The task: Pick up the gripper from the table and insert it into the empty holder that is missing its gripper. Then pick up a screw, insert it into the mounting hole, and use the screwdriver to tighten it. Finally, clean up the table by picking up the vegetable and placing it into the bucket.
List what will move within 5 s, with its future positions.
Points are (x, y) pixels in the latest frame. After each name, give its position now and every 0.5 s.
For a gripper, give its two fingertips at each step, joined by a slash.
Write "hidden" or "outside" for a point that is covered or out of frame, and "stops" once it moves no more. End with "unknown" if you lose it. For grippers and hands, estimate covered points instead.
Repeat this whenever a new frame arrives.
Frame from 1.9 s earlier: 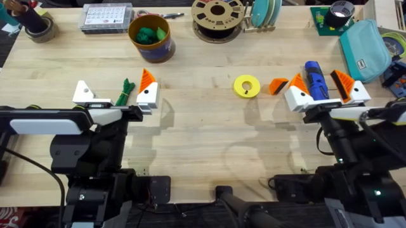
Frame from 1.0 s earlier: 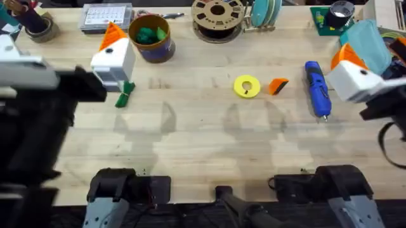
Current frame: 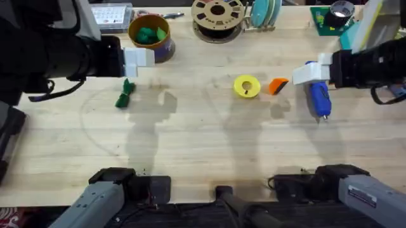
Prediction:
left gripper: (82, 62)/(151, 65) (71, 64)/(137, 67) (74, 73)/(134, 80) (86, 83)/(136, 90) (94, 80)/(132, 88) (102, 72)/(123, 81) (104, 59)/(120, 69) (103, 44)/(120, 54) (104, 31)/(123, 42) (117, 28)/(137, 39) (125, 19)/(155, 28)

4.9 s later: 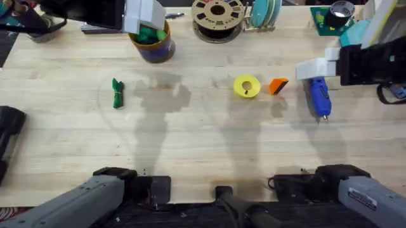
left gripper: (132, 19)/(154, 28) (95, 18)/(159, 27) (95, 24)/(164, 33) (95, 30)/(170, 40) (117, 50)/(185, 70) (152, 76)/(205, 111) (168, 90)/(211, 133) (170, 91)/(211, 137) stops
right gripper: (299, 75)/(346, 75) (299, 75)/(346, 75) (299, 75)/(346, 75) (299, 75)/(346, 75) (299, 75)/(346, 75) (299, 75)/(346, 75) (299, 75)/(346, 75) (299, 75)/(346, 75) (299, 75)/(346, 75) (298, 73)/(344, 73) (292, 75)/(334, 75)

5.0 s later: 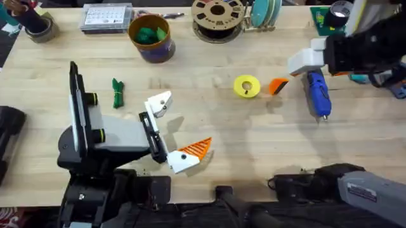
orange gripper finger: (278, 86) (278, 86) (278, 86) (278, 86) (278, 86) (284, 85) (274, 41) (236, 30) (224, 56) (214, 82) (201, 93)
right gripper: (292, 75)/(334, 75) (273, 83)/(313, 82) (265, 86)/(299, 85) (270, 85)/(291, 85) (275, 85)/(284, 85) (282, 84)/(290, 85) (269, 38)/(274, 44) (242, 29)/(245, 34) (233, 54)/(236, 61) (224, 77)/(227, 84) (210, 88)/(213, 94)

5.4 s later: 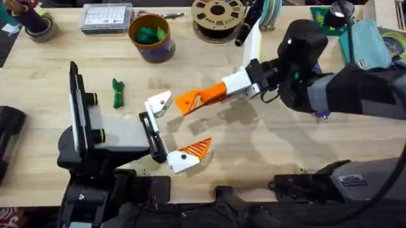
orange gripper finger: (191, 102) (186, 108) (185, 106) (184, 107) (183, 108) (181, 106) (178, 104) (175, 103) (171, 103) stops
right gripper: (199, 96)/(202, 103) (194, 104)/(197, 110) (193, 101)/(196, 108) (192, 102)/(195, 110) (191, 103)/(194, 111) (188, 100)/(192, 108) (185, 98)/(189, 106) (180, 96)/(184, 105) (175, 96)/(180, 104) (173, 94)/(178, 102) (172, 93)/(177, 101)

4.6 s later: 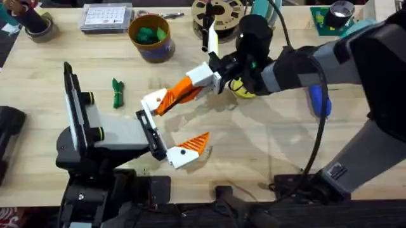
right gripper: (173, 94)/(178, 102) (172, 92)/(177, 101) (168, 86)/(179, 99) (165, 81)/(181, 98) (181, 67)/(189, 86) (200, 62)/(200, 81) (198, 83)/(199, 98) (185, 91)/(189, 103) (181, 91)/(186, 102) (180, 95)/(184, 102) (180, 98)/(183, 103)

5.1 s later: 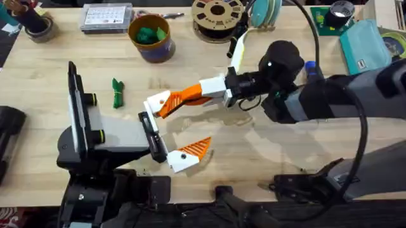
left gripper: (169, 91)/(211, 136) (170, 91)/(211, 137) (165, 88)/(209, 132) (164, 87)/(208, 129) (170, 90)/(209, 131) (193, 101)/(211, 136) stops
right gripper: (180, 98)/(183, 103) (183, 99)/(185, 104) (175, 96)/(178, 102) (173, 95)/(176, 101) (172, 94)/(176, 102) (174, 89)/(180, 105) (200, 75)/(202, 93) (226, 61)/(224, 80) (226, 62)/(233, 74) (231, 73)/(246, 66) (242, 84)/(258, 63)

